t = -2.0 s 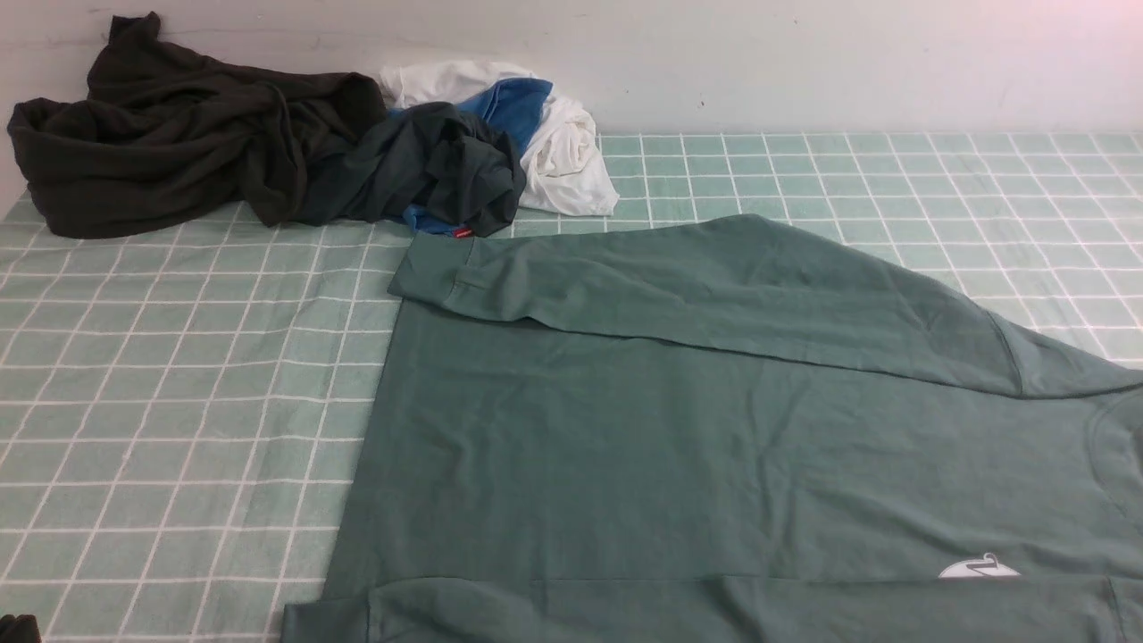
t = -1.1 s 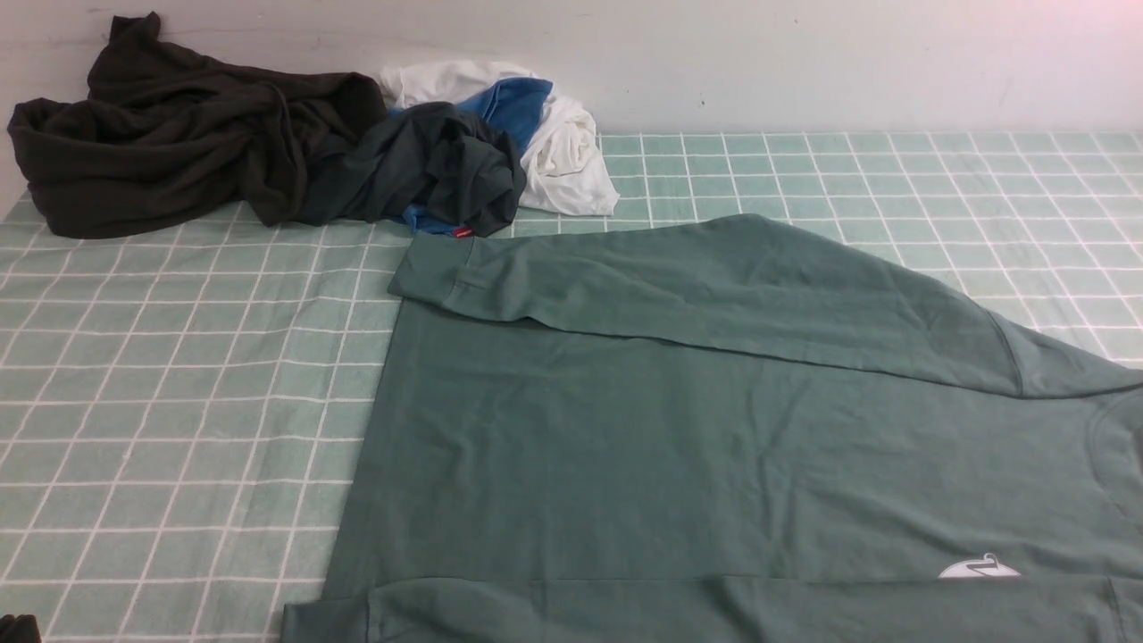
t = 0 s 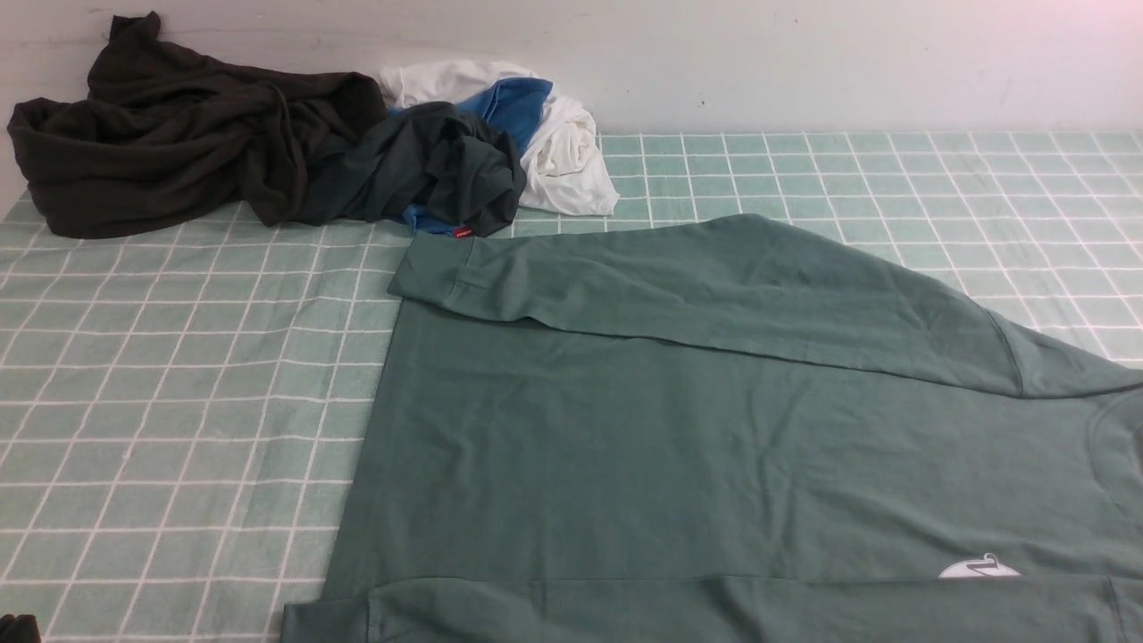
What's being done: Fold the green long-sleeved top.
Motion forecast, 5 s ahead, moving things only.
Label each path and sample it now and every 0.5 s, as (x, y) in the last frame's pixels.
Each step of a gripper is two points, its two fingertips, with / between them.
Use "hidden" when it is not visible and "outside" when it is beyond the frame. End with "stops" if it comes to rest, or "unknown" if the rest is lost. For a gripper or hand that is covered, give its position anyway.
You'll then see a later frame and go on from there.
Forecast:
robot's left gripper: (28, 637)/(28, 637) (119, 632)/(119, 632) (111, 586)/(111, 586) (56, 500)/(56, 500) (245, 607)/(248, 612) (362, 574)/(388, 621) (381, 608)/(384, 614) (477, 342)/(479, 345) (461, 367)/(473, 379) (362, 227)/(416, 242) (389, 279)/(420, 281)
robot's right gripper: outside outside outside outside outside outside (1056, 606)/(1056, 606) (1132, 584)/(1132, 584) outside (1110, 511)/(1110, 511) (1075, 504)/(1075, 504)

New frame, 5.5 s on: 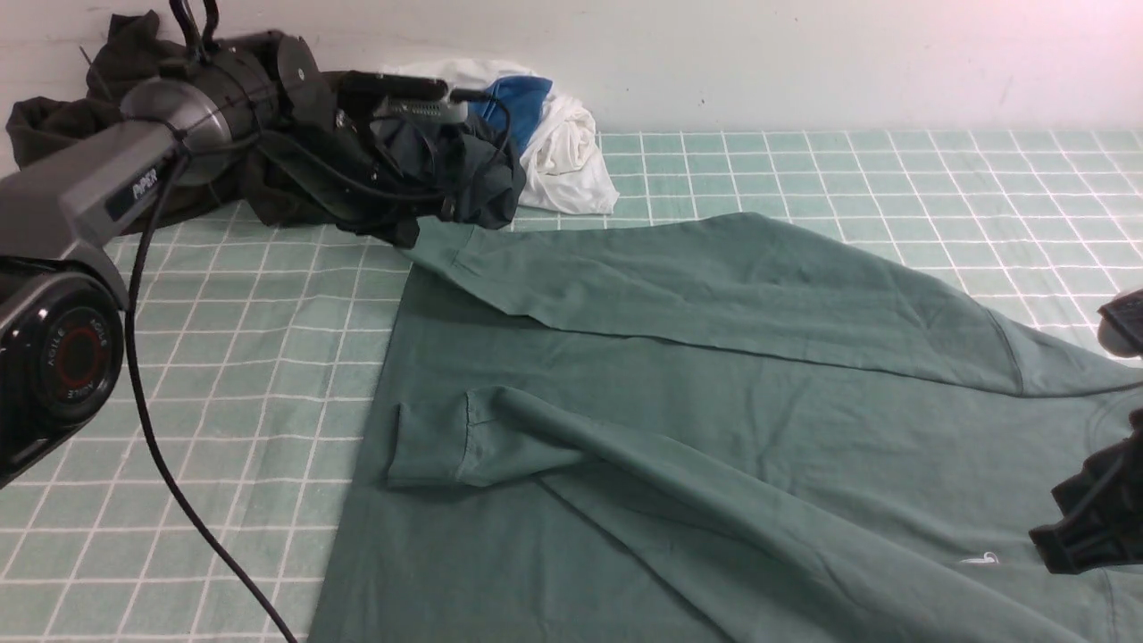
green long-sleeved top: (738, 452) (731, 448) (729, 467) (729, 475) (729, 475) (729, 475) (729, 475) (719, 480) (686, 495) (684, 497) (679, 432)
robot's left gripper: (417, 235)/(419, 235) (459, 48)/(462, 48) (314, 549)/(335, 554) outside outside outside outside outside outside outside (251, 394)/(253, 397)
robot's right gripper: (1075, 504)/(1075, 504) (1102, 501)/(1102, 501) (1139, 505)/(1139, 505) outside outside (1132, 641)/(1132, 641) (1132, 638)/(1132, 638) outside outside outside (1014, 404)/(1015, 401)

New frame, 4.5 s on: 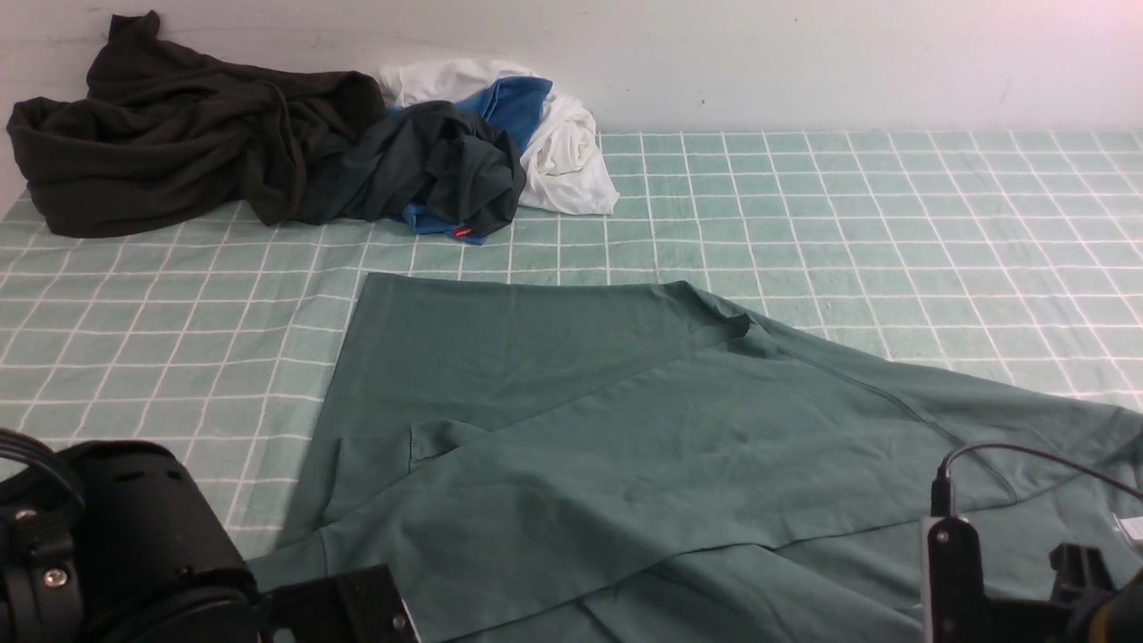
green long-sleeved top: (684, 497) (678, 427) (684, 387) (705, 389) (705, 389) (705, 389) (705, 389) (773, 379) (654, 364) (623, 397) (623, 397)
robot's left gripper: outside (256, 365)/(258, 368) (323, 246)/(325, 248) (303, 240)/(338, 263) (364, 440)/(365, 440) (353, 433)/(353, 433) (352, 429)/(352, 429) (275, 281)/(275, 281) (112, 190)/(112, 190) (24, 341)/(24, 341) outside
robot's right gripper: outside (1010, 386)/(1011, 383) (929, 296)/(931, 292) (940, 234)/(982, 208) (976, 418)/(1024, 408) outside (1103, 443)/outside outside (662, 159)/(673, 155) (442, 304)/(491, 278) (525, 453)/(566, 427)

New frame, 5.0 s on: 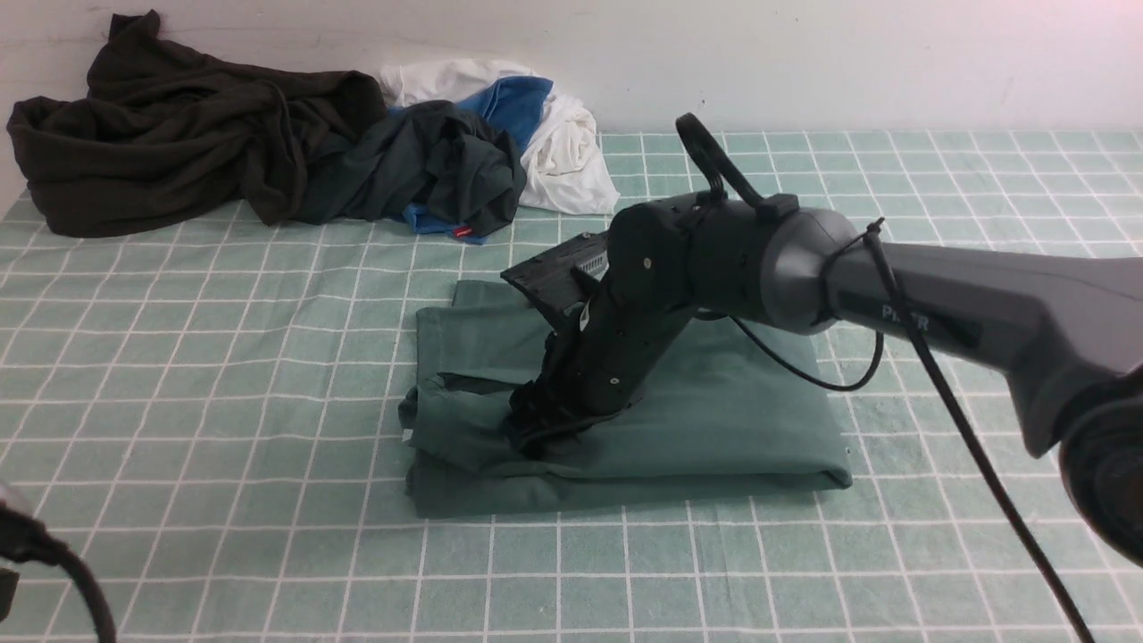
robot's right gripper: (525, 453)/(566, 427) (628, 362)/(671, 340) (579, 287)/(625, 282) (596, 170)/(621, 164) (902, 151)/(902, 151) outside outside outside outside stops

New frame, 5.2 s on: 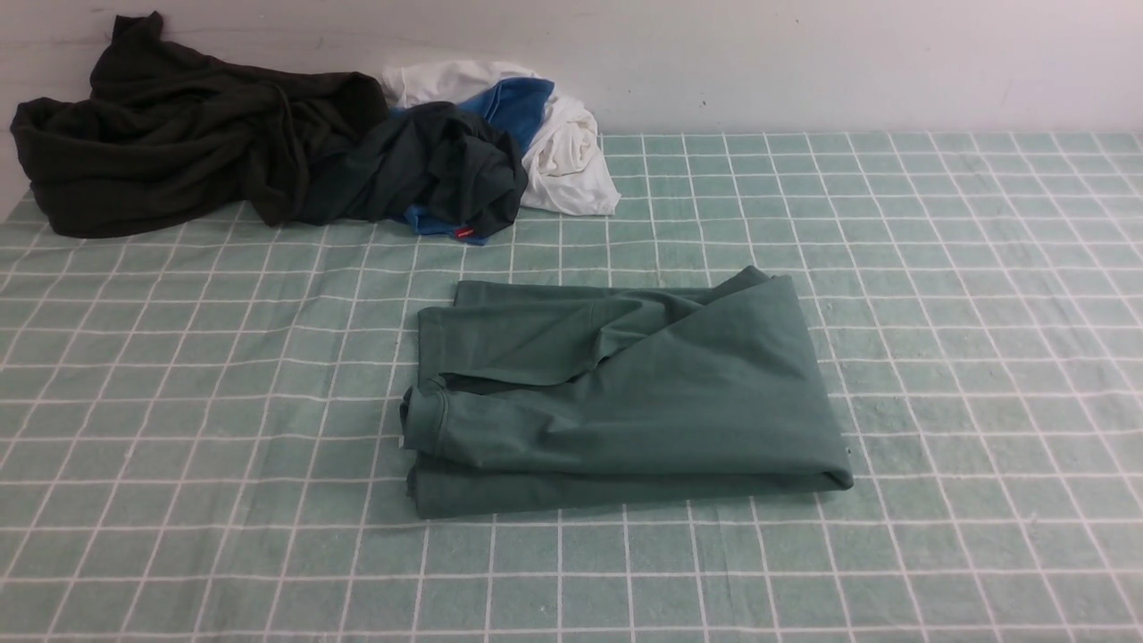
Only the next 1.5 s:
robot's left gripper: outside outside (5, 637)/(5, 637) (5, 636)/(5, 636)

